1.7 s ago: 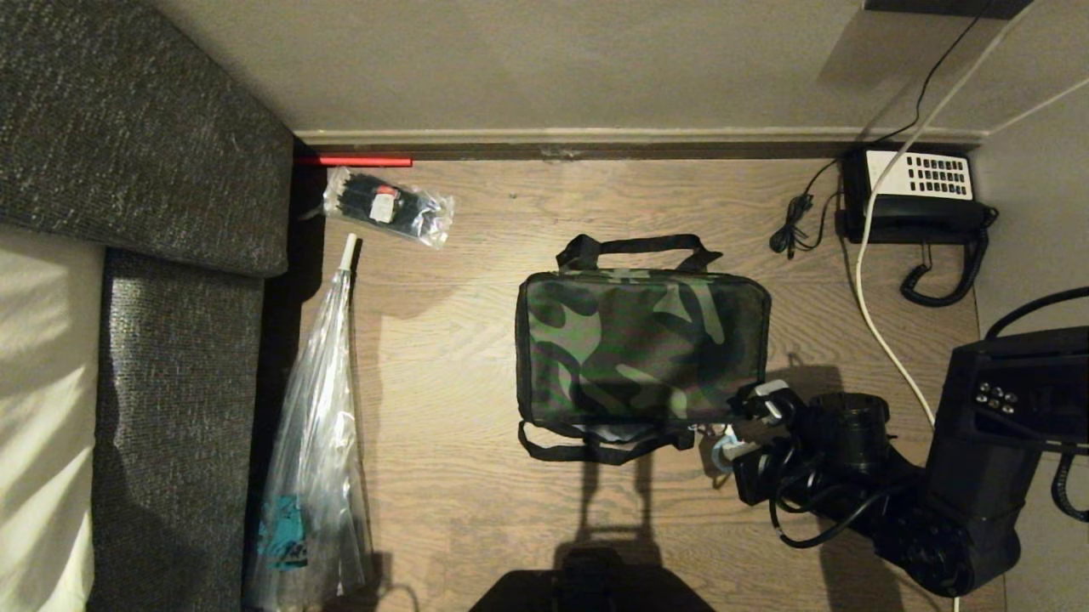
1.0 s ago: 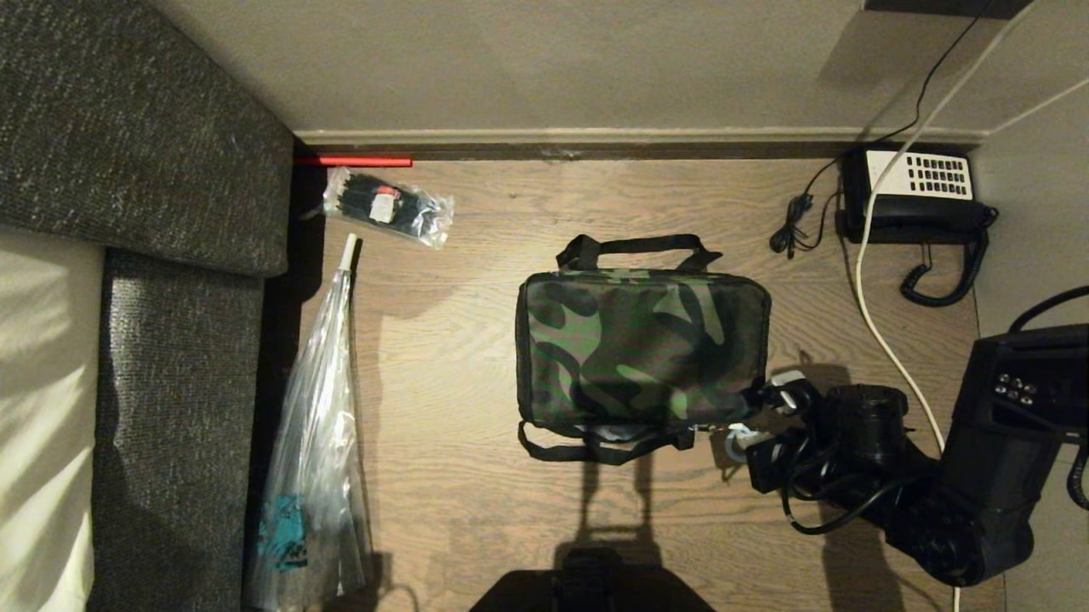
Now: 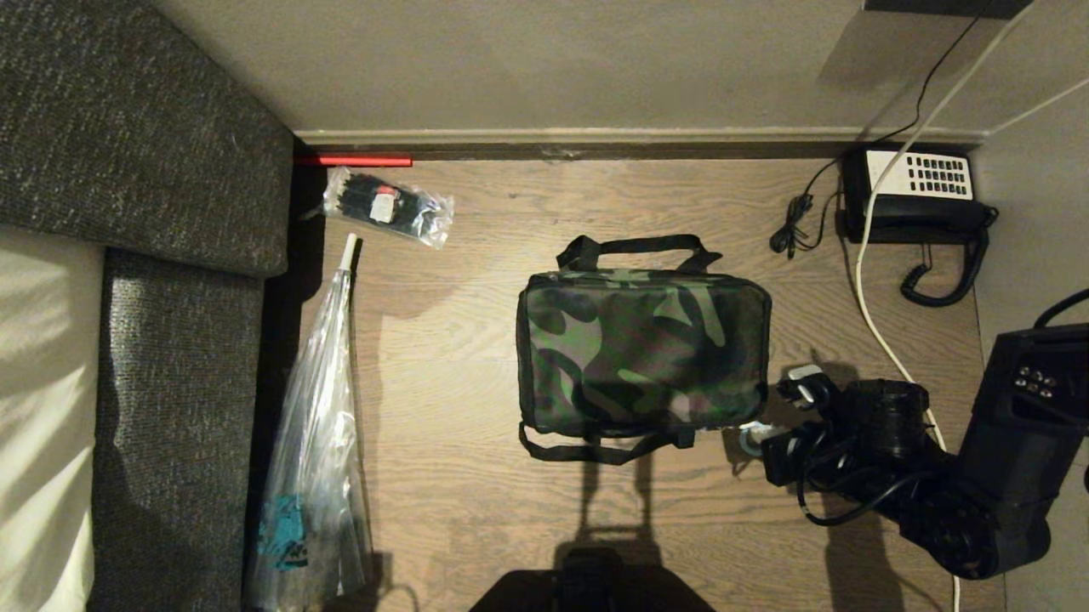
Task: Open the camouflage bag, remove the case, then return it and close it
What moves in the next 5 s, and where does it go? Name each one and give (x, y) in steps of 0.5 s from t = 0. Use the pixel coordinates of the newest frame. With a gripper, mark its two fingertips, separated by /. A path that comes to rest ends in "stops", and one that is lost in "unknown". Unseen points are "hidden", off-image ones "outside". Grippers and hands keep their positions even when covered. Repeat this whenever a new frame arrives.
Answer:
robot's right gripper: (753, 414)/(755, 414) (762, 410)/(764, 410) (768, 408)/(770, 407) (776, 405)/(778, 404) (789, 402)/(791, 401) (803, 399)/(806, 399) (812, 393)/(815, 393) (813, 380)/(815, 379) (812, 374)/(814, 374) (811, 357)/(813, 357) (798, 346)/(801, 345)

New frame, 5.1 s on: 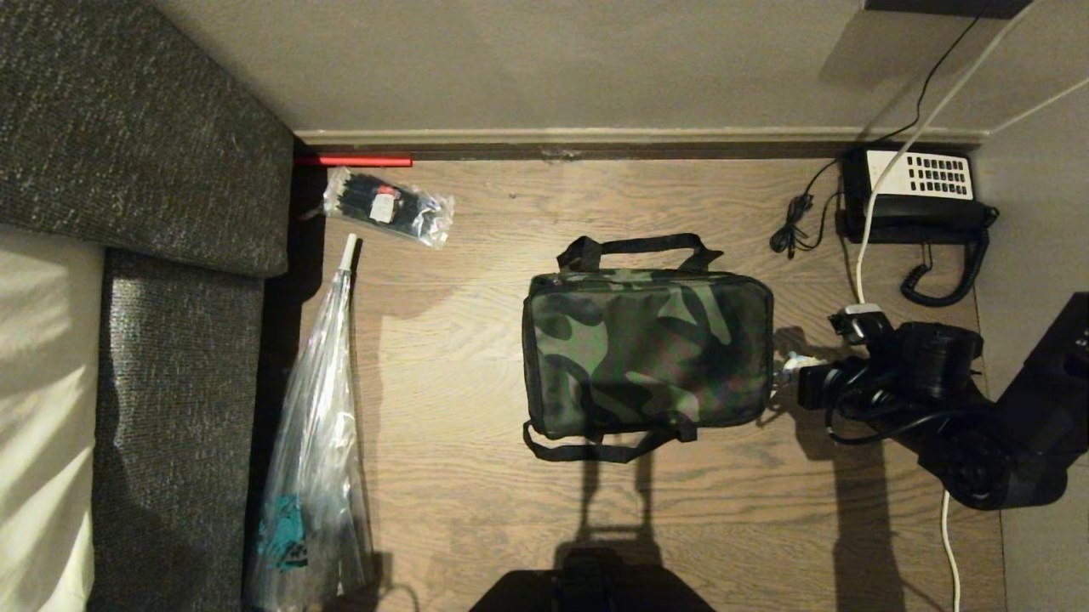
robot's right gripper: (797, 342)/(799, 342) (787, 329)/(789, 329) (780, 316)/(782, 316) (780, 306)/(782, 306) (772, 299)/(774, 298) (762, 312)/(764, 312) (765, 318)/(767, 317) (772, 315)/(774, 315) (765, 319)/(767, 319) stops

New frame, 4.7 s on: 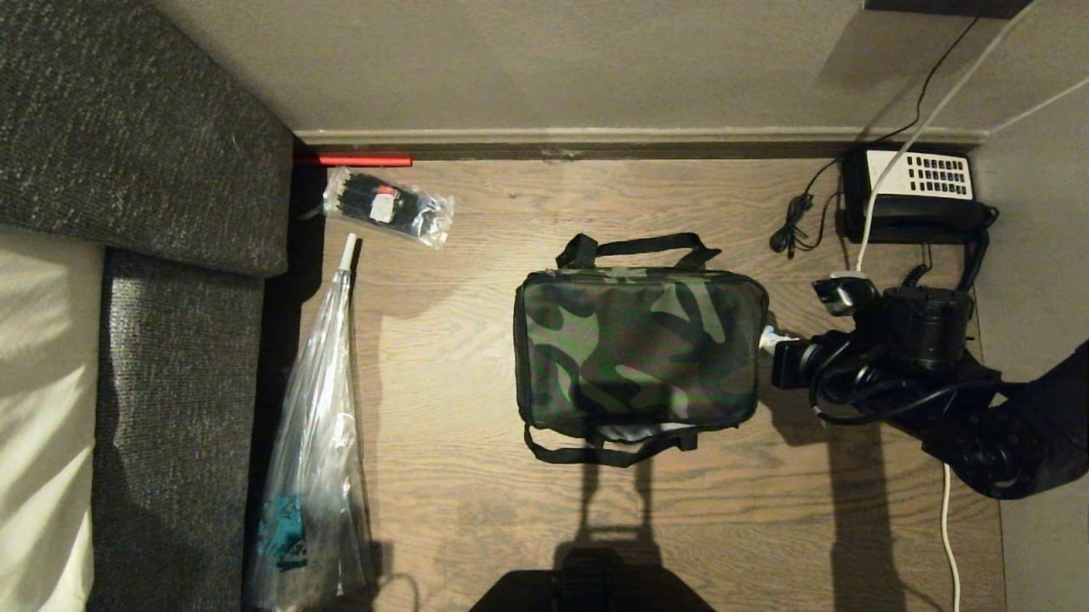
robot's left gripper: outside (69, 437)/(73, 437) (377, 335)/(379, 334) (533, 340)/(535, 339) (574, 350)/(576, 349) (574, 339)/(576, 338) (581, 356)/(583, 355) (578, 372)/(580, 371) (559, 360)/(561, 359) (550, 353)/(552, 352) (553, 353)/(555, 352)
robot's right gripper: (761, 322)/(763, 322) (764, 319)/(766, 319) (768, 319)/(770, 319) (767, 321)/(769, 321) (764, 325)/(767, 325) (763, 324)/(765, 324) (763, 321)/(765, 321) (767, 307)/(769, 307) (772, 300)/(774, 300) (772, 284)/(774, 284) (777, 262)/(779, 262)

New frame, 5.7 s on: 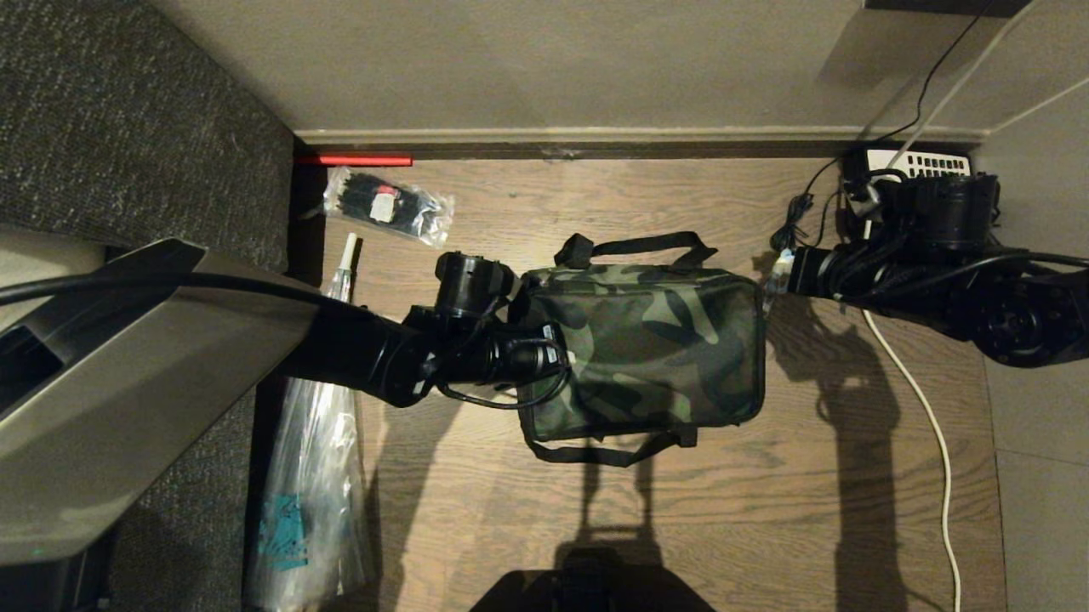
robot's left gripper: (564, 358)/(566, 357) (564, 360)/(566, 359) (567, 361)/(569, 360) (571, 362)/(573, 361) (571, 362)/(574, 361) (564, 354)/(566, 352) (530, 350)/(532, 349) (431, 366)/(433, 365) (266, 482)/(268, 480) outside outside
robot's right gripper: (786, 241)/(788, 241) (789, 222)/(791, 222) (782, 245)/(784, 246) (784, 243)/(786, 243) (785, 243)/(824, 248) (783, 273)/(826, 277) (798, 309)/(799, 309) (787, 323)/(788, 323) (800, 301)/(801, 301) (820, 289)/(821, 289) (822, 297)/(823, 297)

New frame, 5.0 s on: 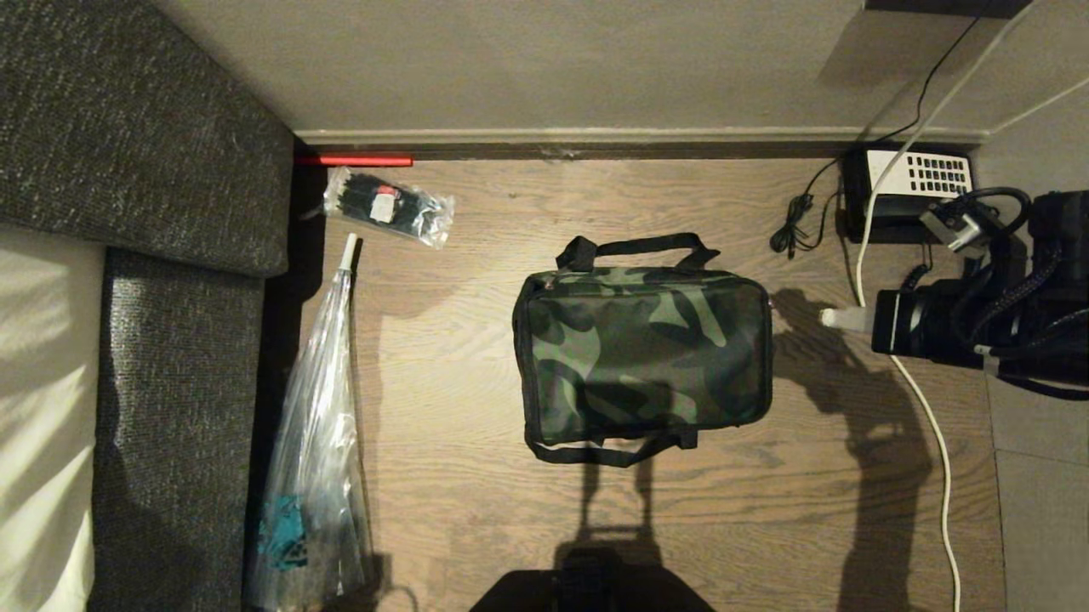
robot's right gripper: (822, 297)/(823, 297) (815, 317)/(816, 317) (810, 320)/(811, 320) (805, 331)/(806, 331) (798, 337)/(800, 337) (792, 355)/(793, 355) (780, 361)/(795, 361) (758, 357)/(794, 359) (734, 357)/(773, 366) (717, 345)/(757, 357) (718, 331)/(759, 347)

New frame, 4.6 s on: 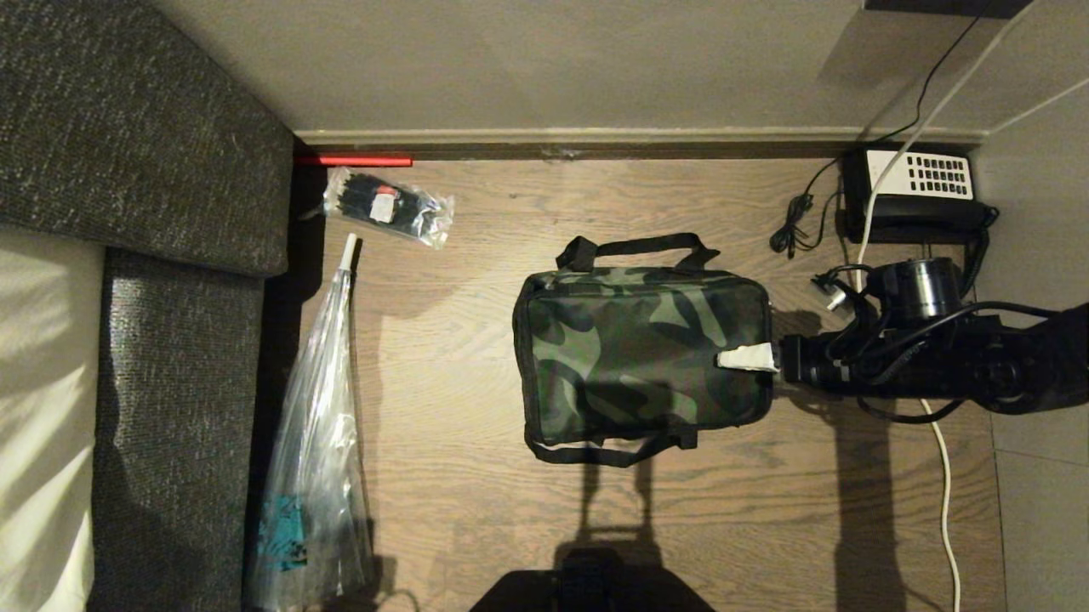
robot's right gripper: (716, 344)/(757, 357) (719, 329)/(761, 345) (711, 323)/(752, 339) (722, 328)/(742, 335) (733, 329)/(735, 329) (748, 309)/(750, 310) (754, 300)/(755, 301) stops

